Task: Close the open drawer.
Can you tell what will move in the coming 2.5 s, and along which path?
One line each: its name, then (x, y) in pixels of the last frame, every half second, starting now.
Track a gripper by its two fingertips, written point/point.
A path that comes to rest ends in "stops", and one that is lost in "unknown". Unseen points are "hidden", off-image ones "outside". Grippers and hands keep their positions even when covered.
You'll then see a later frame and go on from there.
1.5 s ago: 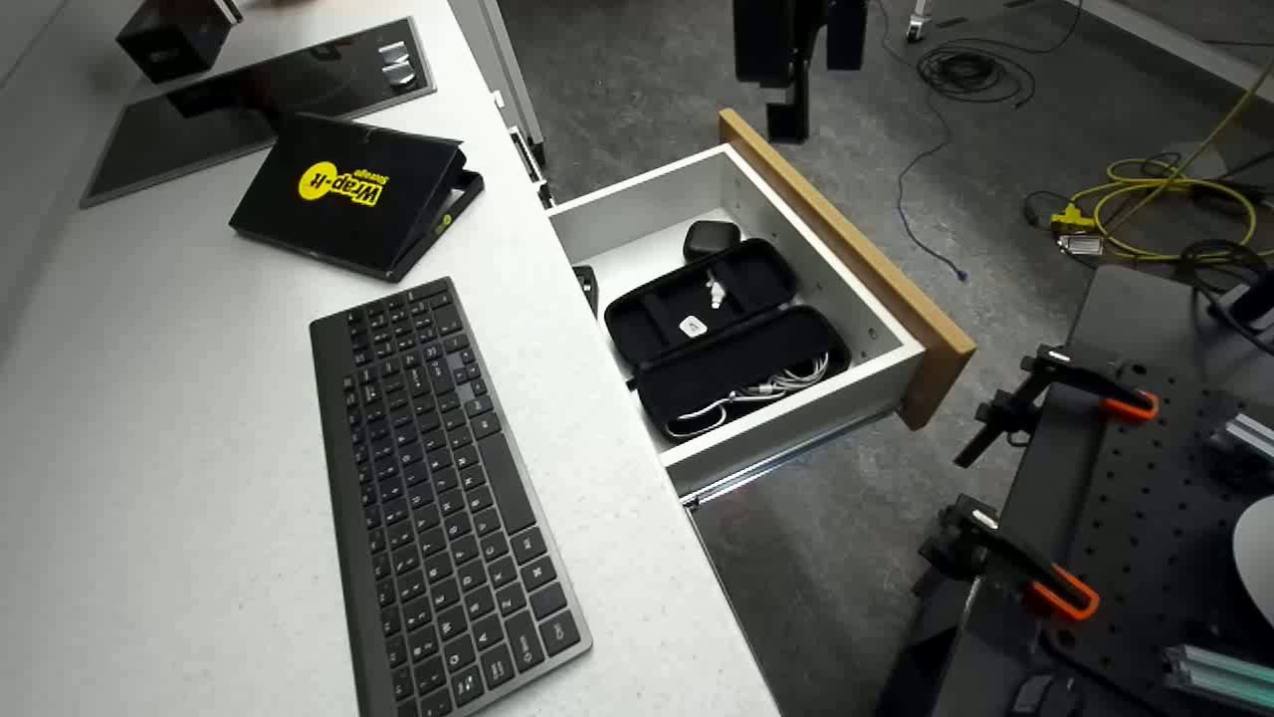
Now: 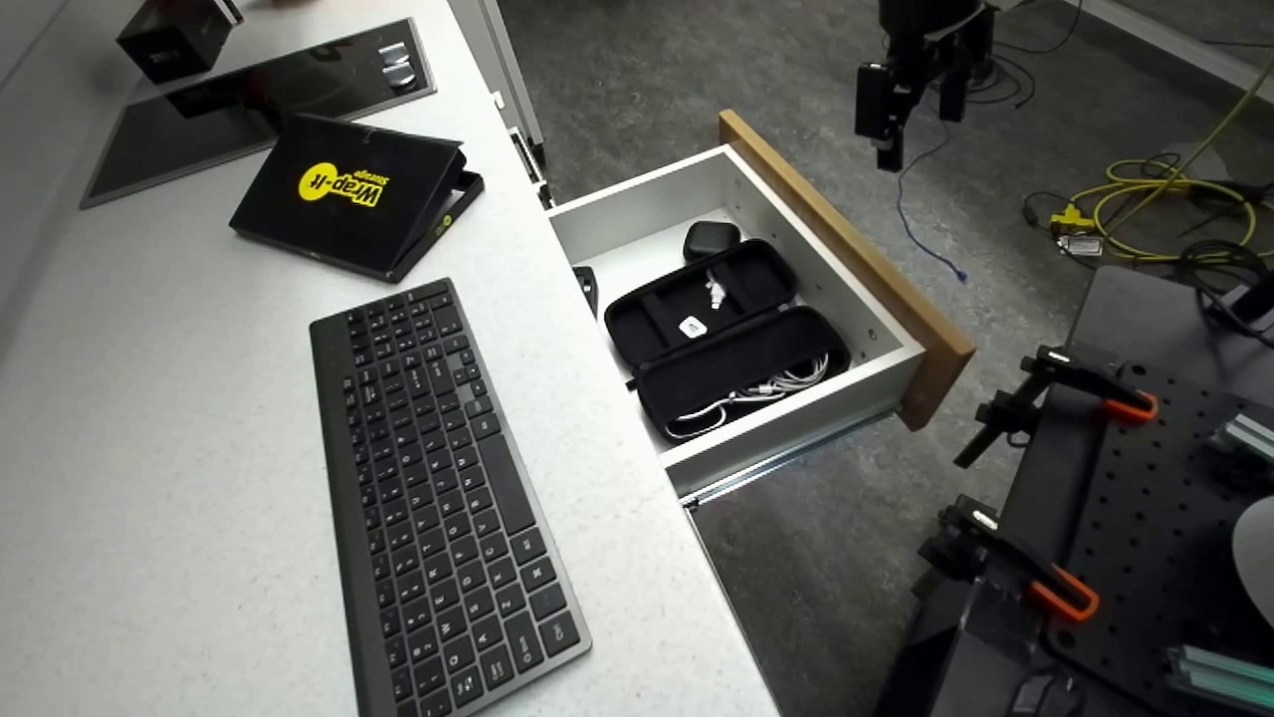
white drawer with wooden front: (733, 309) (733, 309) (733, 309) (703, 321) (602, 361) (498, 402)
black robot gripper: (884, 167)/(896, 169) (848, 172)/(858, 177) (812, 176)/(821, 184) (762, 192)/(770, 202) (675, 231)/(683, 241) (585, 265)/(593, 277)

